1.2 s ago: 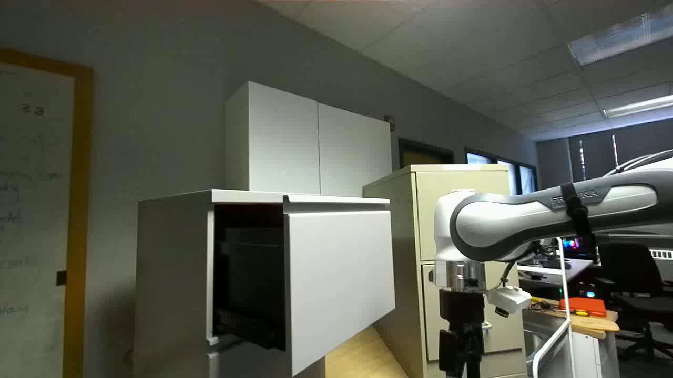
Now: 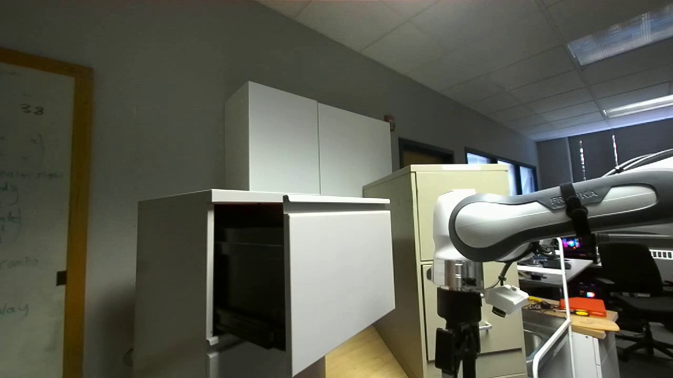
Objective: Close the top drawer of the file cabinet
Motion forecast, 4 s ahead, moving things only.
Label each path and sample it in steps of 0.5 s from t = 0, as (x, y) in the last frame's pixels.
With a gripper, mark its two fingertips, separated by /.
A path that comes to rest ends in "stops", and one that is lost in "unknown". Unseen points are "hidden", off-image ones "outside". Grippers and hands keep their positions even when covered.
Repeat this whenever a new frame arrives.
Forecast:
white cabinet drawer: (306, 280) (306, 280) (306, 280) (305, 280) (292, 277) (276, 274) (264, 271) (252, 268) (245, 266)
gripper: outside (445, 360)/(428, 375) (396, 318)/(387, 324) (353, 274)/(352, 275) (329, 266)/(328, 266) (302, 268)/(301, 268) (277, 264)/(276, 264) (250, 251)/(249, 251) (247, 250)/(245, 250)

